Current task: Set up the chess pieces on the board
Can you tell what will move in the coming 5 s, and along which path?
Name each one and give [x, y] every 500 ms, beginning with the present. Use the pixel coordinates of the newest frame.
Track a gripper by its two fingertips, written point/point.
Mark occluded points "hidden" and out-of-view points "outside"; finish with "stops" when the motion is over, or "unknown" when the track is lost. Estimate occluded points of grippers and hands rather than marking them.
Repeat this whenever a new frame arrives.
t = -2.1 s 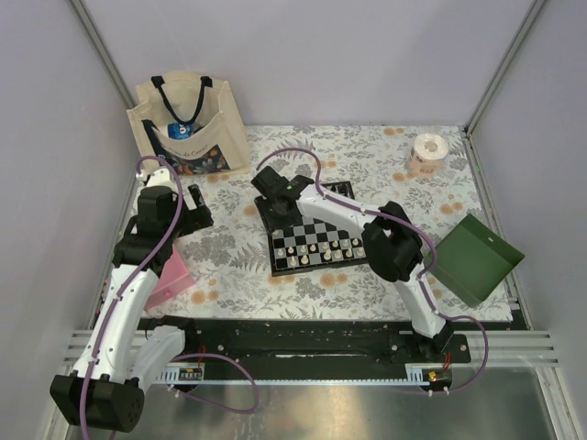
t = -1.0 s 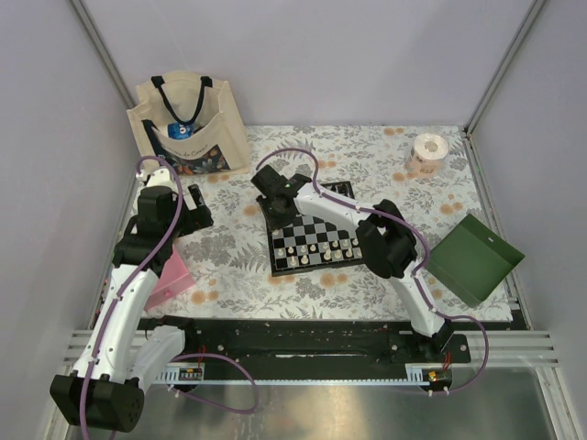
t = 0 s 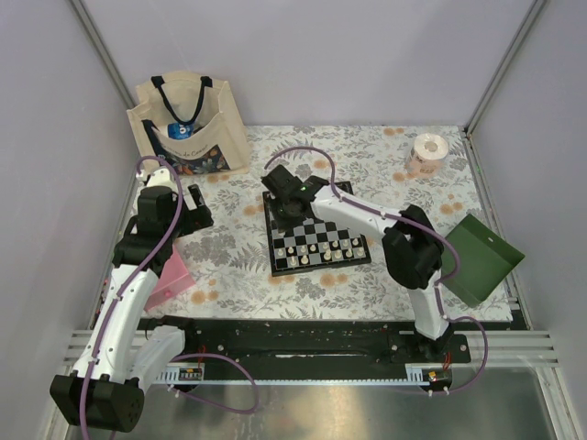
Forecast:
white chess piece: [281, 232] [278, 255] [278, 262] stops
robot's right gripper: [281, 230]/[282, 230] [278, 254]/[278, 254] [277, 260]/[277, 259] [278, 259]/[279, 259] [279, 261]/[279, 261] [280, 260]/[280, 260] stops

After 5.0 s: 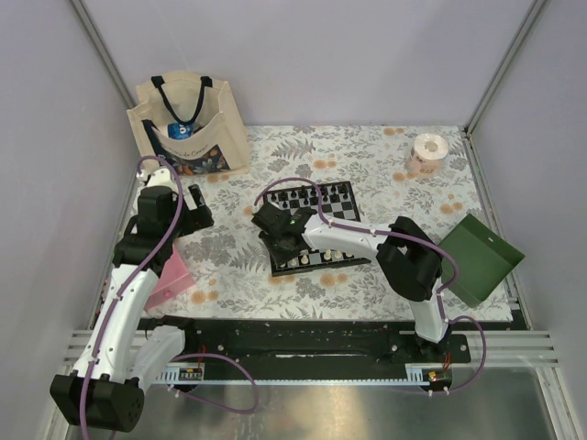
white chess piece: hidden hidden [280, 218] [280, 218] [280, 218] [280, 218] [283, 218] [292, 217] [311, 232] [314, 244] [314, 245]
robot's right gripper: [278, 263]/[284, 259] [274, 251]/[287, 245] [272, 220]/[288, 215] [273, 217]/[289, 212] [275, 216]/[286, 212] [276, 216]/[284, 214] [280, 216]/[283, 215] [289, 215]/[293, 214] [312, 230]/[316, 229] [314, 241]/[317, 240] [314, 242]/[318, 241]

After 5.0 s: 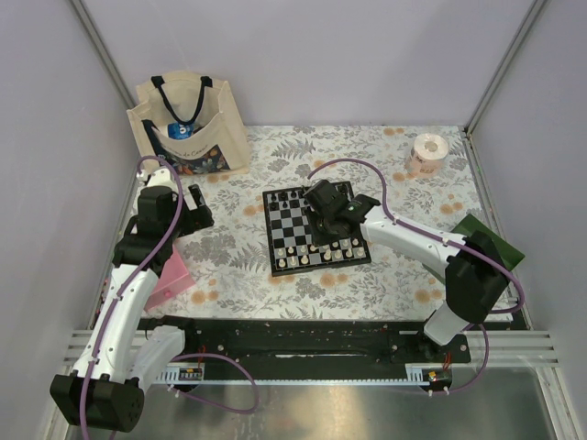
white chess piece: [314, 245] [316, 245] [315, 251] [315, 257] stops
robot's right gripper: [314, 242]/[318, 241] [315, 241]/[318, 240] [311, 250]/[314, 249] [313, 256]/[317, 255] [314, 256]/[317, 255] [313, 255]/[316, 254] [313, 255]/[318, 254] [311, 256]/[321, 253] [310, 247]/[321, 243] [329, 238]/[340, 236] [355, 234]/[369, 234]

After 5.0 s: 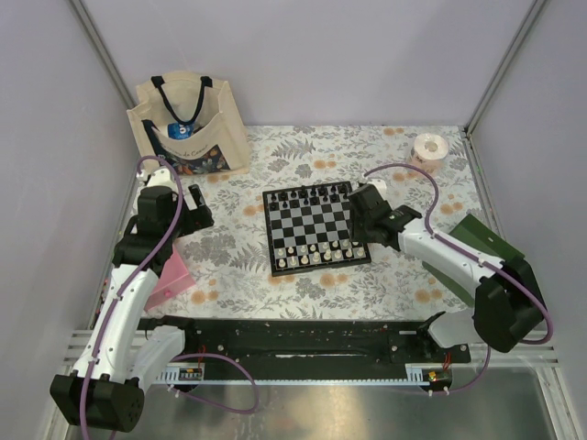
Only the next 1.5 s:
robot's left gripper: [177, 220]/[209, 211] [180, 221]/[211, 210] [177, 213]/[206, 195] [192, 199]/[223, 185]
robot's right gripper: [354, 234]/[368, 234] [372, 210]/[402, 217] [397, 182]/[424, 196] [412, 186]/[442, 198]

